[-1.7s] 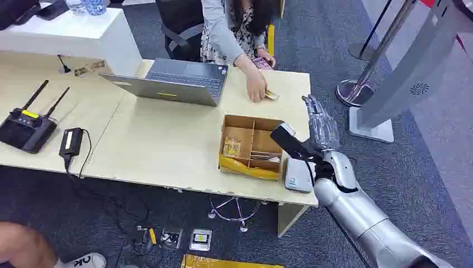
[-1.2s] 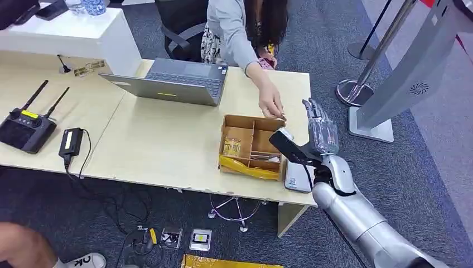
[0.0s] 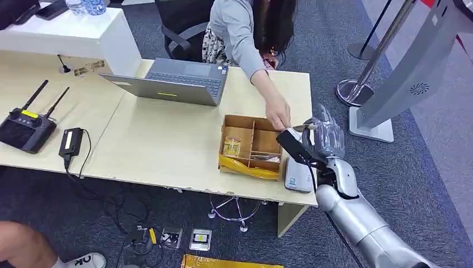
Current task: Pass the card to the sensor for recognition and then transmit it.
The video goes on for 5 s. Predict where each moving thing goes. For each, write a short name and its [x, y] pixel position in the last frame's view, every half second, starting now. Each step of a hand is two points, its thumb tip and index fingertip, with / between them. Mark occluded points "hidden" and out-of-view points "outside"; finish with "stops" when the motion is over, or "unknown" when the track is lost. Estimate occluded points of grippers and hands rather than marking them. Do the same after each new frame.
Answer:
yellow printed card: [297, 128] [305, 134] [314, 140] hidden hidden hidden hidden [306, 119] [292, 118] [279, 111] [267, 53]
robot hand: [304, 130]/[305, 124] [308, 136]/[310, 130] [312, 142]/[315, 135] [317, 151]/[320, 145] [322, 163]/[325, 157] [329, 167]/[332, 162] [325, 143]/[327, 137] [308, 122]/[309, 115] [291, 122]/[292, 116] [278, 125]/[279, 117] [275, 133]/[278, 112]
human hand on the left: [289, 124]/[286, 129] [272, 95]/[272, 102] [256, 67]/[258, 75] outside outside outside outside [278, 63]/[281, 76] [290, 93]/[289, 105] [288, 102]/[283, 110] [267, 56]/[267, 60]

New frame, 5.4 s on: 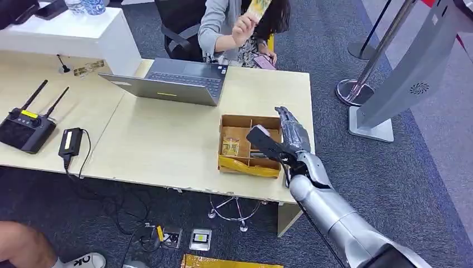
yellow printed card: [258, 7] [265, 81] [263, 85] stops
robot hand: [273, 138]/[276, 108] [279, 142]/[287, 101] [277, 157]/[286, 111] [271, 170]/[278, 125] [260, 176]/[268, 134] [256, 174]/[262, 133] [255, 172]/[260, 133] [255, 170]/[259, 138] [255, 170]/[258, 141] [253, 175]/[256, 136] [253, 175]/[256, 136]
human hand on the left: [251, 19]/[255, 20] [260, 71]/[257, 76] [257, 65]/[255, 73] [254, 54]/[255, 65] [256, 52]/[255, 63] [256, 51]/[255, 63] [256, 51]/[255, 62] [256, 52]/[256, 63] [255, 53]/[257, 64] [246, 46]/[248, 58] [235, 31]/[237, 44]

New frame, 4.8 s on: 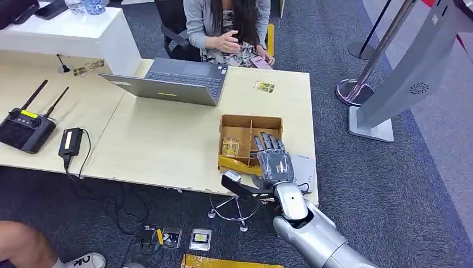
yellow printed card: [261, 155] [261, 155] [261, 155] [261, 157] [257, 144] [252, 130] [245, 115] [234, 113] [231, 110] [240, 101] [249, 92]
robot hand: [252, 175]/[256, 136] [253, 173]/[257, 136] [256, 167]/[259, 147] [259, 160]/[260, 150] [255, 145]/[257, 135] [252, 129]/[254, 120] [245, 113]/[247, 105] [235, 110]/[236, 102] [228, 118]/[231, 95] [281, 123]/[289, 99] [333, 128]/[346, 103]
human hand on the left: [236, 33]/[240, 47] [232, 29]/[231, 39] [228, 41]/[224, 57] [228, 35]/[222, 49] [237, 47]/[223, 67] [247, 60]/[225, 84] [254, 83]/[226, 111] [239, 104]/[226, 122] [234, 104]/[225, 115] [224, 88]/[216, 97] [214, 71]/[206, 79]

